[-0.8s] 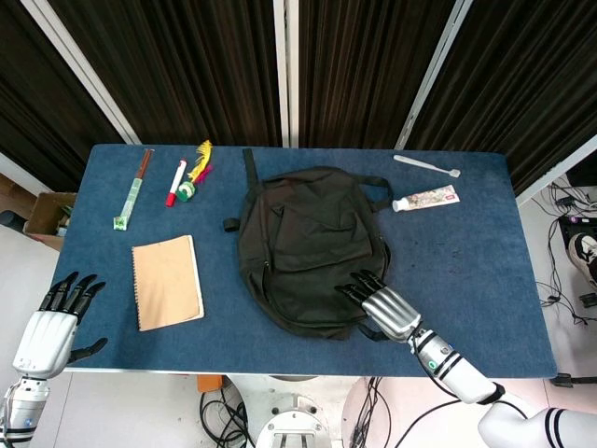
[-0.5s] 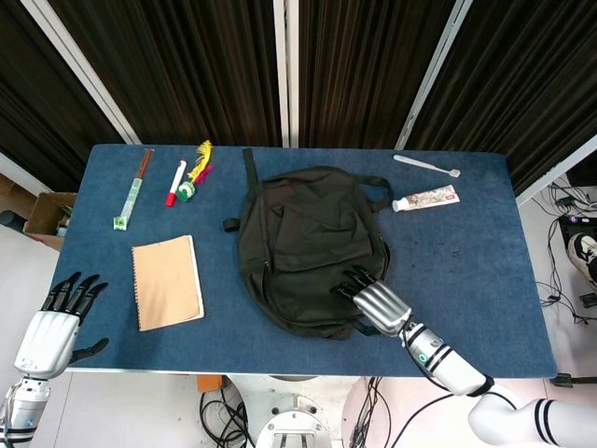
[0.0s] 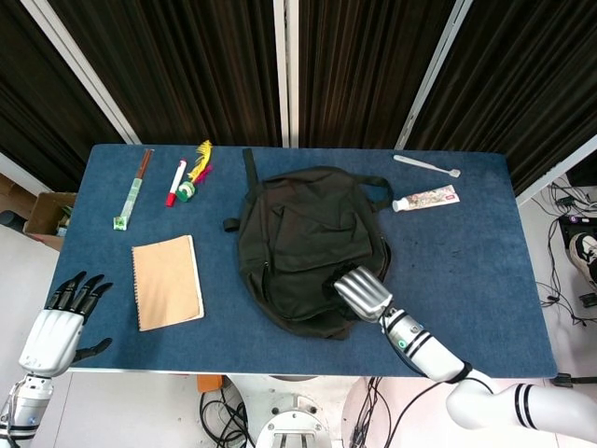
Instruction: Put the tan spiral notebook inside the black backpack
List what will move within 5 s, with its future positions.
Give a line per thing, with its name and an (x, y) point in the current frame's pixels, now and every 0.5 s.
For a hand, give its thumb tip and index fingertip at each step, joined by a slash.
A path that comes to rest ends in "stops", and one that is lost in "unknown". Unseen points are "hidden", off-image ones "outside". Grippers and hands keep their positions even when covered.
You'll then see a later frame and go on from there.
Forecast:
tan spiral notebook: (168, 283) (168, 283) (168, 283) (184, 272) (198, 256) (202, 243) (188, 249) (175, 265) (185, 273) (230, 286) (290, 304)
left robot hand: (111, 340)/(112, 285) (121, 326)/(129, 276) (136, 306)/(147, 262) (159, 300)/(168, 258) (180, 286)/(187, 252) (185, 269)/(190, 249) (167, 273)/(168, 260) (153, 285)/(153, 273) (168, 295)/(170, 286) (213, 310)/(220, 305) (269, 327)/(278, 324)
right robot hand: (338, 304)/(326, 286) (343, 254)/(336, 231) (351, 242)/(349, 218) (350, 242)/(348, 218) (352, 241)/(350, 218) (357, 240)/(355, 216) (359, 239)/(357, 214) (357, 236)/(355, 210) (346, 230)/(345, 204) (336, 224)/(335, 196) (331, 221)/(332, 192)

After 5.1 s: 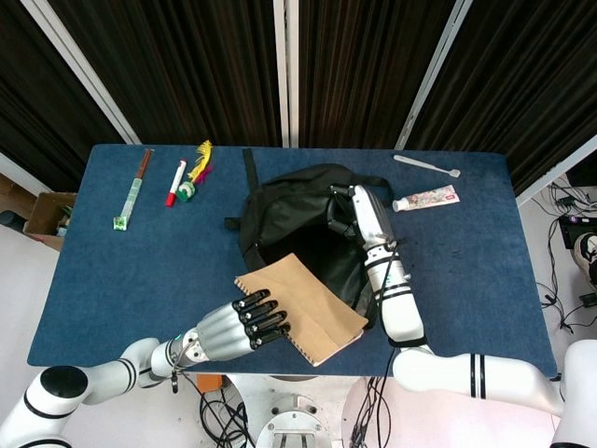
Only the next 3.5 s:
tan spiral notebook: (302, 307) (326, 289) (311, 259) (303, 254) (300, 253) (297, 255) hidden hidden
left robot hand: (280, 330)/(289, 328) (315, 312)/(325, 306) (309, 277)/(317, 271) (301, 272)/(309, 263) (282, 268)/(292, 249) (235, 277)/(238, 248) (143, 277)/(142, 241) (81, 292)/(74, 255)
right robot hand: (330, 221)/(331, 191) (328, 225)/(328, 195) (324, 230)/(325, 199) (324, 232)/(325, 201) (328, 231)/(328, 200) (335, 244)/(333, 215) (369, 290)/(360, 261) (450, 285)/(451, 243)

